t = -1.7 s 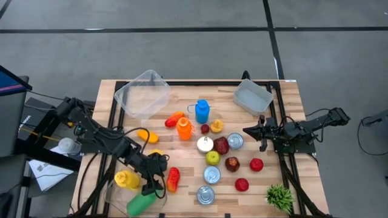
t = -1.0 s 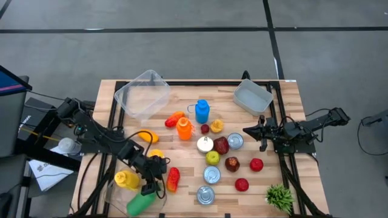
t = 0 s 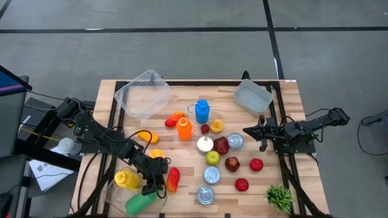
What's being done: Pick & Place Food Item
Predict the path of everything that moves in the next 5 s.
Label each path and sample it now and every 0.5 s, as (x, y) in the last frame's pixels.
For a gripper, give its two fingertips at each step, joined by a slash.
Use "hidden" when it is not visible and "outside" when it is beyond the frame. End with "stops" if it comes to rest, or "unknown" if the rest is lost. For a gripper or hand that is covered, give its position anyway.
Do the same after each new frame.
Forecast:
green squeeze bottle: (142, 201) (146, 194) (149, 187) (147, 175) (139, 159) (139, 159) (142, 157) (144, 157) (146, 156) (149, 156) (156, 156)
yellow starfruit: (156, 158) (157, 158) (158, 158) (162, 148) (169, 131) stops
robot's left gripper: (163, 186)/(162, 190) (164, 188)/(163, 190) (161, 179)/(161, 179) (163, 163)/(163, 163) (165, 148)/(164, 151) (162, 154)/(154, 162) (158, 160)/(151, 167) (155, 163)/(146, 169) (154, 164)/(145, 170) (156, 165)/(150, 170) (166, 164)/(161, 171)

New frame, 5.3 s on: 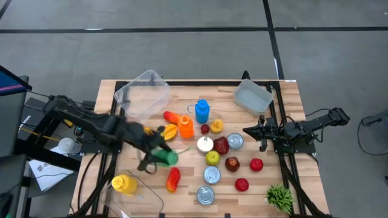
green squeeze bottle: (163, 157) (148, 172) (133, 193) (131, 194) (131, 191) (132, 190) (133, 190) (134, 191) (134, 193) stops
robot's left gripper: (172, 155)/(168, 163) (150, 163)/(140, 173) (132, 195)/(119, 202) (132, 198)/(120, 202) (129, 193)/(117, 196) (128, 193)/(115, 195) (131, 192)/(118, 193) (136, 195)/(124, 196) (133, 196)/(121, 195) (132, 197)/(120, 196) (136, 199)/(123, 198)

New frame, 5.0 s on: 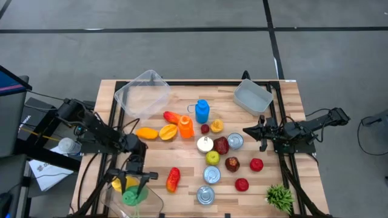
green squeeze bottle: (135, 195) (137, 195) (139, 196) (141, 197) (142, 197) (145, 199) (148, 200) (149, 202) (149, 204) stops
robot's left gripper: (136, 199)/(123, 198) (138, 200)/(126, 199) (139, 201)/(127, 199) (142, 199)/(130, 198) (143, 199)/(132, 198) (144, 199)/(132, 198) (148, 199)/(137, 199) (154, 197)/(138, 198) (163, 173)/(147, 180) (142, 122)/(134, 131) (112, 112)/(112, 112)

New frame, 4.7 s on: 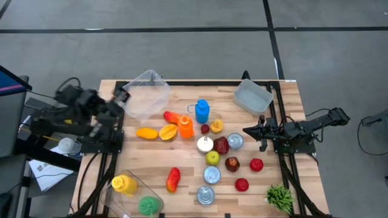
orange squeeze bottle: (186, 127) (186, 127) (186, 127) (186, 127) (186, 127) (186, 127) (186, 127) (186, 127) (186, 127) (170, 135) (146, 161)
robot's left gripper: (121, 120)/(121, 120) (120, 109)/(120, 109) (135, 114)/(135, 114) (139, 123)/(139, 123) (143, 127)/(143, 127) (136, 126)/(136, 126) stops
robot's right gripper: (243, 130)/(243, 130) (243, 130)/(243, 130) (243, 129)/(243, 129) (245, 123)/(245, 123) (253, 106)/(252, 104) (203, 112)/(209, 104) (177, 120)/(182, 111) (180, 120)/(183, 114) (181, 118)/(182, 117) (167, 125)/(168, 123) (143, 152)/(144, 150)

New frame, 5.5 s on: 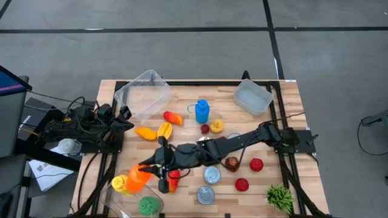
orange squeeze bottle: (138, 179) (135, 185) (138, 185) (137, 184) (136, 183) (136, 184) (137, 184) (138, 184) (135, 198) stops
robot's left gripper: (134, 126)/(134, 126) (134, 126)/(134, 126) (136, 127)/(136, 127) (143, 127)/(143, 127) (142, 138)/(142, 138) (143, 138)/(143, 138) (143, 139)/(143, 139) (143, 139)/(143, 139) (143, 139)/(143, 139) (143, 139)/(143, 139) (141, 153)/(141, 154)
robot's right gripper: (139, 169)/(139, 166) (135, 176)/(135, 173) (137, 175)/(137, 172) (136, 173)/(136, 171) (135, 173)/(135, 170) (135, 175)/(135, 172) (135, 176)/(135, 173) (135, 176)/(135, 173) (136, 179)/(135, 170) (153, 169)/(153, 159) (187, 169)/(190, 159)

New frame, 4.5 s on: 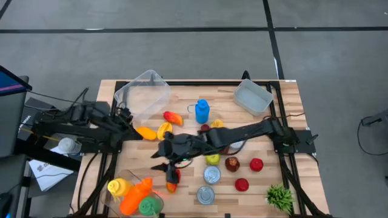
green squeeze bottle: (150, 206) (150, 206) (150, 206) (150, 206) (150, 206) (149, 206) (149, 206) (150, 200) (152, 195) (153, 189) (153, 188)
orange squeeze bottle: (135, 197) (135, 197) (135, 197) (135, 197) (135, 197) (133, 199) (133, 197) (135, 190) (137, 183) (139, 177) (139, 179)
clear plastic container: (132, 197) (132, 197) (132, 197) (132, 197) (132, 197) (132, 199) (132, 198) (133, 195) (134, 192) stops
robot's left gripper: (143, 139)/(143, 139) (141, 153)/(141, 154) (146, 163)/(148, 172) (149, 173)/(150, 184) (151, 176)/(153, 185) (150, 180)/(151, 184) (150, 178)/(150, 179) (147, 174)/(147, 176) (147, 171)/(146, 172) (146, 166)/(145, 168) (145, 169)/(143, 174)
robot's right gripper: (153, 169)/(153, 159) (187, 169)/(190, 159) (197, 176)/(202, 165) (197, 175)/(202, 164) (197, 177)/(201, 166) (196, 175)/(201, 165) (196, 174)/(201, 163) (195, 171)/(200, 160) (193, 166)/(199, 156) stops

